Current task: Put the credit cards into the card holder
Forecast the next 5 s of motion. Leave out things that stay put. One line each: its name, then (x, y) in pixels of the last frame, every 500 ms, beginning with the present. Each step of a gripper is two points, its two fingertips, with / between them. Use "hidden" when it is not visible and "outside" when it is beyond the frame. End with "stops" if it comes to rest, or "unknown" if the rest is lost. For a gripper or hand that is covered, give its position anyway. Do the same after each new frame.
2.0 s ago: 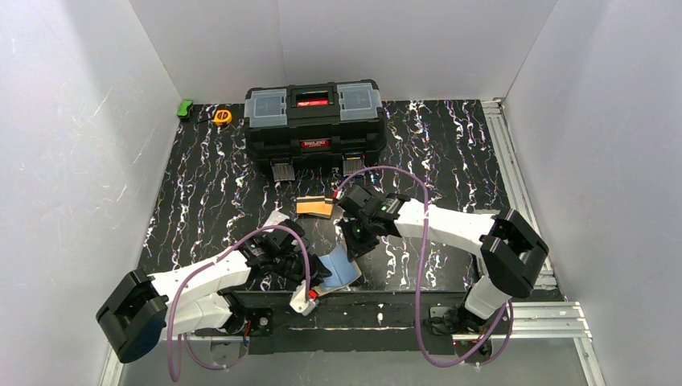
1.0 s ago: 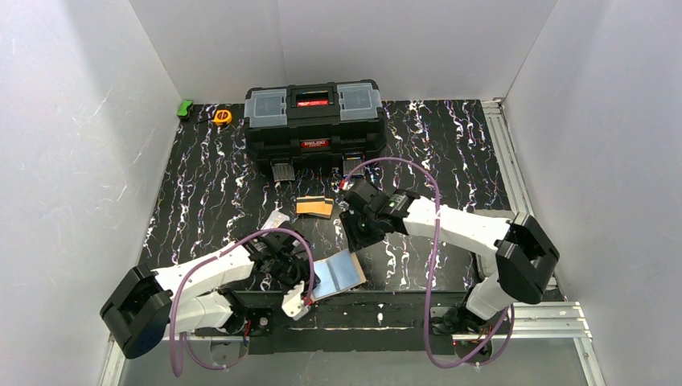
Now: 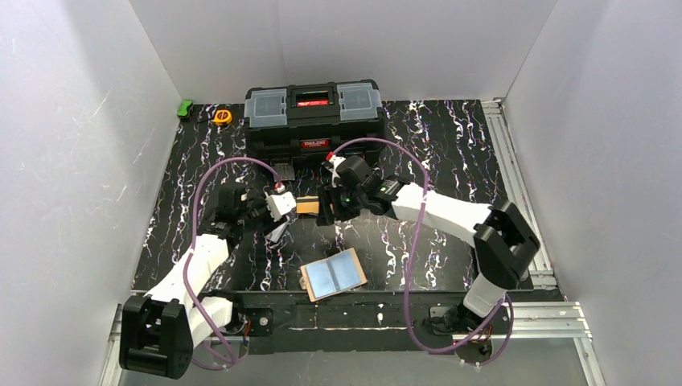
left gripper: (291, 222)/(276, 236) (275, 217)/(262, 230) (270, 220)/(259, 230) (271, 223)/(261, 233) (274, 221)/(264, 233) (270, 218)/(260, 230) (265, 216)/(254, 226) (267, 216)/(256, 227) (270, 217)/(259, 227) stops
right gripper: (319, 213)/(319, 226) (298, 212)/(296, 227) (295, 215)/(295, 230) (293, 219)/(295, 235) (289, 218)/(292, 234) (287, 217)/(290, 232) (286, 217)/(290, 229) (285, 218)/(290, 230) stops

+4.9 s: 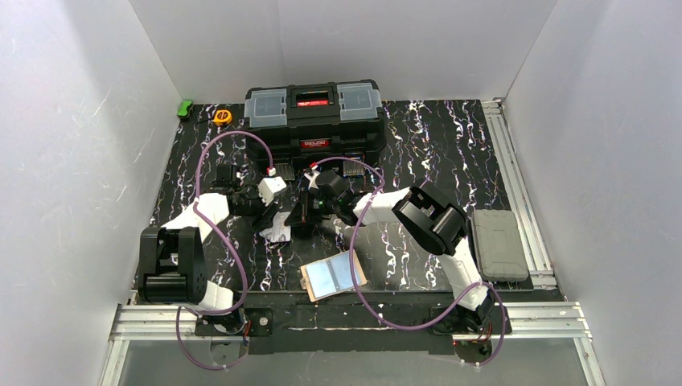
silver credit card: (279, 227) (288, 229) (297, 232) (310, 239) (337, 265) (340, 263) (336, 248) (334, 244) (336, 248) stops
left gripper: (274, 219)/(262, 229) (277, 222)/(258, 232) (279, 226)/(255, 234) (286, 233)/(258, 241) (309, 252)/(291, 267) (319, 234)/(310, 258) (321, 226)/(317, 255) (321, 235)/(319, 251) (320, 241)/(317, 248) stops
right gripper: (285, 222)/(289, 227) (293, 223)/(297, 228) (302, 225)/(305, 229) (314, 232)/(317, 236) (340, 259)/(343, 262) (344, 256)/(347, 260) (340, 243)/(343, 248) (339, 240)/(342, 244) (341, 243)/(345, 248) stops

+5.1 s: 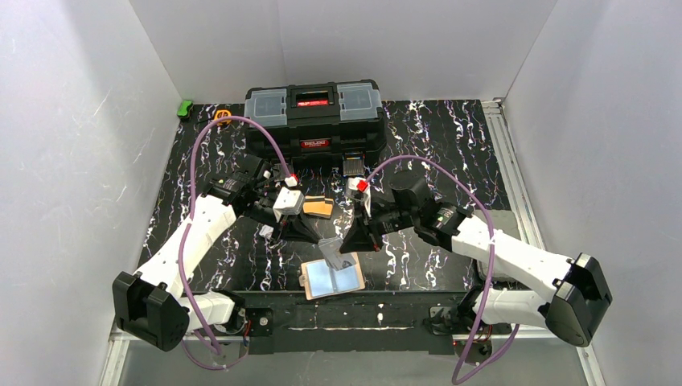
silver credit card: (337, 253) (336, 253) (335, 251) (334, 250) (334, 249) (333, 248) (330, 245) (331, 251) (337, 266) (340, 272) (341, 271)
white credit card: (274, 228) (274, 228) (274, 228) (274, 228) (274, 228) (274, 228) (274, 228) (274, 227) (275, 226) (274, 233) (269, 249)
left gripper: (321, 238)/(318, 243) (321, 238)/(318, 243) (323, 232)/(317, 247) (323, 230)/(318, 243) (321, 234)/(318, 242) (320, 235)/(317, 240) (315, 231)/(312, 235) (302, 223)/(299, 227) (284, 212)/(280, 216) (273, 207)/(268, 210) (270, 208)/(266, 211)
right gripper: (340, 248)/(343, 253) (339, 248)/(342, 253) (338, 246)/(341, 251) (336, 246)/(339, 250) (335, 245)/(338, 250) (334, 245)/(337, 249) (331, 242)/(334, 246) (331, 246)/(335, 250) (336, 258)/(340, 262) (338, 264)/(343, 267) (339, 262)/(344, 266)

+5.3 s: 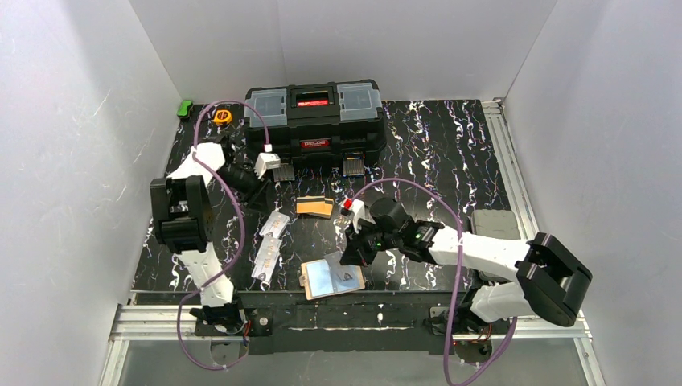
tan card holder with blue sleeves: (332, 276) (332, 276) (332, 276) (335, 276) (339, 276) (345, 276) (349, 276) stops
silver credit card: (342, 270) (341, 268) (340, 267) (340, 266) (340, 265) (345, 264) (352, 265) (355, 268) (355, 272) stops
left gripper: (269, 208)/(264, 211) (285, 228)/(279, 234) (307, 255)/(299, 264) (314, 267)/(307, 276) (316, 267)/(309, 274) (322, 269)/(315, 276) (328, 270)/(322, 277) stops
right gripper: (340, 261)/(344, 265) (340, 260)/(344, 264) (340, 259)/(343, 263) (340, 257)/(343, 262) (341, 256)/(344, 260) (346, 256)/(350, 260) (354, 258)/(357, 262) (356, 261)/(359, 265) (355, 266)/(358, 269) stops

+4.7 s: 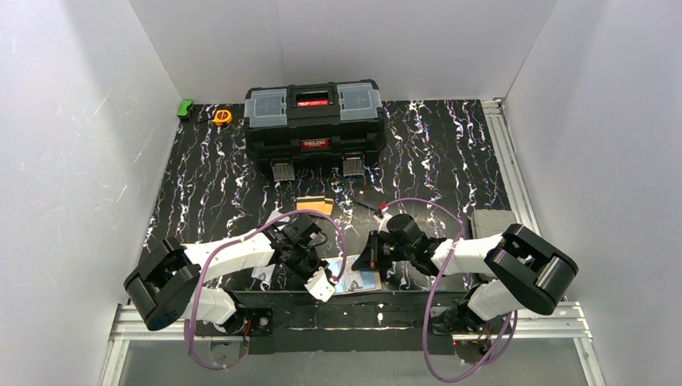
silver credit card: (355, 274) (352, 274) (350, 273) (347, 273) (342, 272) (336, 270) stops
right gripper: (352, 267)/(356, 270) (350, 265)/(354, 269) (349, 266)/(355, 270) (348, 266)/(356, 272) (345, 266)/(353, 274) (341, 263)/(349, 273) (337, 259)/(345, 271) (334, 257)/(343, 270) (332, 254)/(341, 269) stops

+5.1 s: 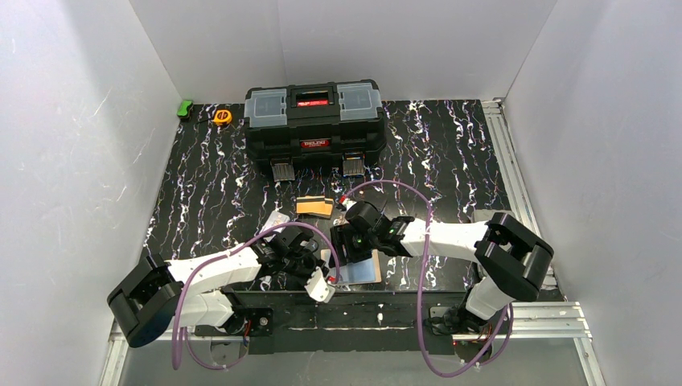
right gripper: (334, 251)/(342, 265) (338, 252)/(344, 267) (343, 251)/(347, 267) (348, 250)/(350, 266) (350, 249)/(351, 266) (349, 249)/(350, 265) (348, 248)/(349, 265) (348, 248)/(348, 262) (359, 249)/(358, 260) stops

